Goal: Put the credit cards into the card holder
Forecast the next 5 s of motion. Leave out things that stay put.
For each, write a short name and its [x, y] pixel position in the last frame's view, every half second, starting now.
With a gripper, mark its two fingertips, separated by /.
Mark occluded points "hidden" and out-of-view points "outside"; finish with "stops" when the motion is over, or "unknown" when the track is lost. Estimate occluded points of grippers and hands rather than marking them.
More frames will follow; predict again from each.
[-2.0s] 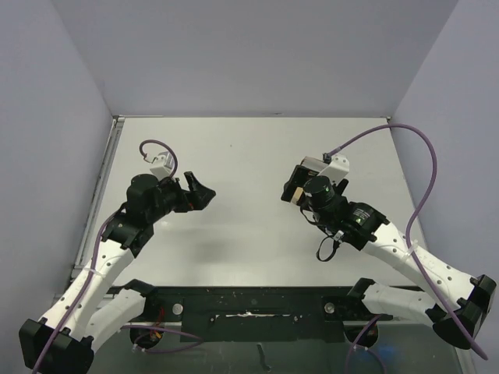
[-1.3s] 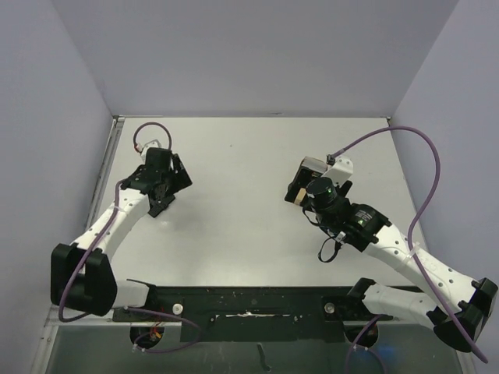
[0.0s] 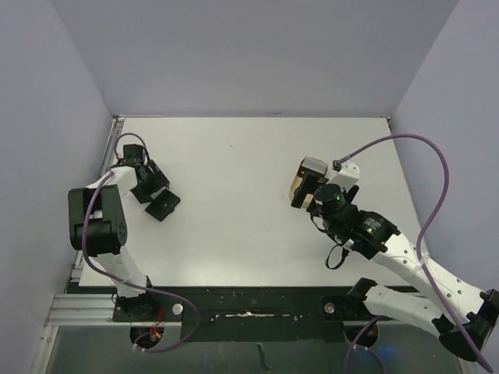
black card holder with blue sleeves: [163, 205] [188, 224] [206, 233] [219, 239] [223, 240] [227, 239] [230, 238] stops
robot's left gripper: [155, 198]/[168, 188] [189, 221]/[201, 214] [200, 240]/[213, 234] [202, 241]/[213, 235] [205, 237]/[212, 232] [218, 233]/[218, 233] [221, 230]/[221, 230] [222, 233]/[222, 233] stops
robot's right gripper: [297, 191]/[325, 199] [303, 194]/[330, 203] [303, 202]/[330, 211] [296, 208]/[323, 216] [284, 210]/[310, 213] [261, 220]/[277, 220] [236, 229]/[246, 227] [231, 238]/[241, 235] [235, 236]/[238, 236] [245, 234]/[245, 234] [237, 234]/[243, 233]

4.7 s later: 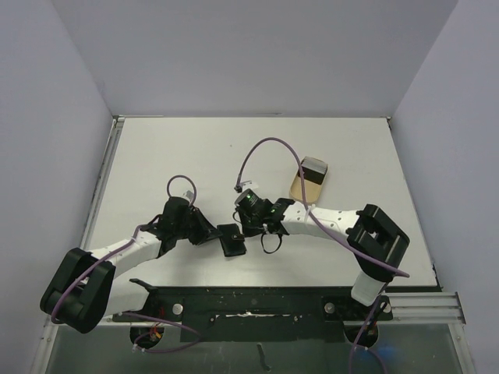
black card holder with blue sleeves: [232, 240] [232, 241] [232, 242] [232, 242] [232, 242] [231, 243] [231, 243] [232, 242] [238, 241] [243, 237] [237, 238]
robot's left gripper: [222, 234]/[222, 234] [223, 235]/[223, 235] [222, 237]/[222, 237] [222, 236]/[222, 236] [222, 236]/[222, 236] [222, 236]/[222, 236] [221, 237]/[221, 237] [221, 236]/[221, 236] [222, 239]/[222, 239] [221, 230]/[230, 224] [218, 232]/[227, 226]
robot's right gripper: [244, 231]/[245, 231] [232, 236]/[240, 233] [232, 238]/[239, 236] [236, 234]/[236, 234] [249, 235]/[249, 235] [230, 237]/[240, 234] [233, 240]/[239, 237] [238, 236]/[238, 236] [251, 231]/[251, 231] [255, 221]/[255, 221] [243, 221]/[243, 221]

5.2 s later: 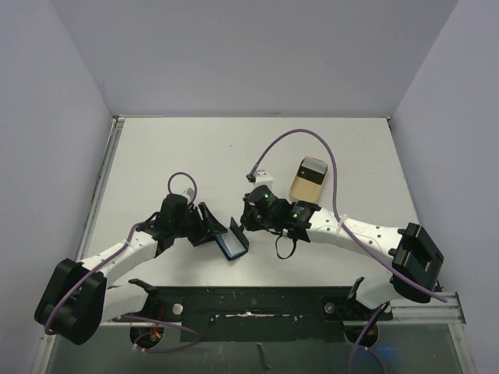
black card holder with blue sleeves: [232, 240] [238, 242] [243, 242] stops
robot's left gripper: [217, 237]/[226, 231] [221, 238]/[226, 234] [227, 232]/[228, 232] stops
robot's right gripper: [243, 220]/[243, 220] [263, 227]/[263, 227] [270, 234]/[270, 234] [262, 226]/[270, 226] [242, 229]/[258, 227] [230, 238]/[250, 235] [232, 241]/[251, 238] [235, 242]/[252, 239] [249, 241]/[266, 238] [246, 229]/[261, 227] [238, 238]/[251, 236]

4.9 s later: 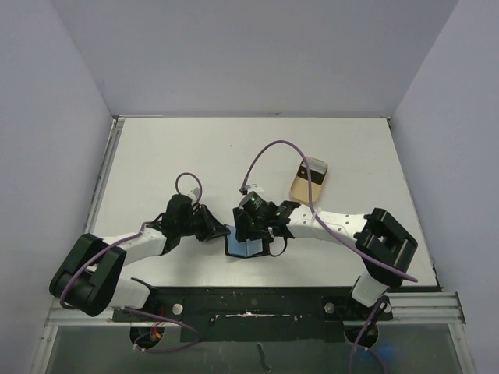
robot's right gripper: [238, 237]/[251, 234] [238, 242]/[252, 239] [239, 241]/[255, 238] [256, 201]/[272, 196] [299, 173]/[316, 167] [310, 175]/[325, 165] [313, 174]/[325, 164] [313, 175]/[325, 164] [317, 171]/[323, 166] [320, 168]/[321, 168] [319, 171]/[319, 171]

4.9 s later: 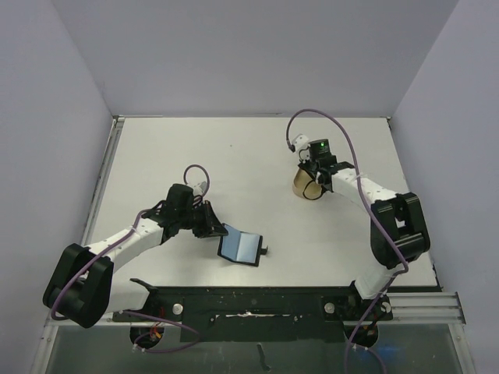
black card holder with blue sleeves: [240, 246] [249, 238] [248, 238] [246, 239] [245, 242] stops
black credit card: hidden [304, 161] [261, 205] [254, 228] [253, 234] [252, 236] [250, 239] stops
robot's right gripper: [319, 171]/[319, 171] [310, 170]/[310, 170] [262, 209]/[262, 209] [258, 232]/[258, 232] [258, 235]/[258, 235] [252, 240]/[252, 240] [254, 242]/[254, 242] stops

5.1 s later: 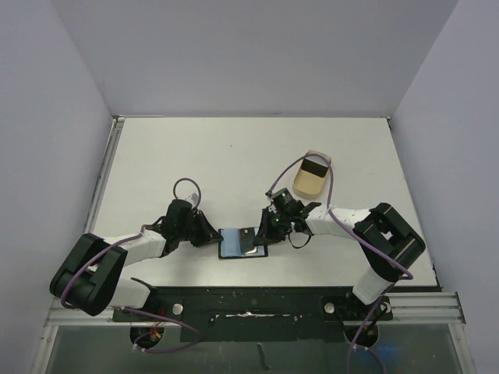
black credit card: [248, 241] [249, 241] [247, 240] [245, 240] [243, 241] [240, 241] [238, 242] [237, 242] stops
robot's right gripper: [255, 243]/[255, 243] [256, 243]/[256, 243] [255, 243]/[255, 243] [250, 244]/[250, 244] [247, 242]/[251, 242] [240, 242]/[244, 242] [240, 242]/[243, 242] [240, 240]/[244, 240] [239, 238]/[244, 238] [268, 195]/[276, 194] [307, 171]/[318, 168]

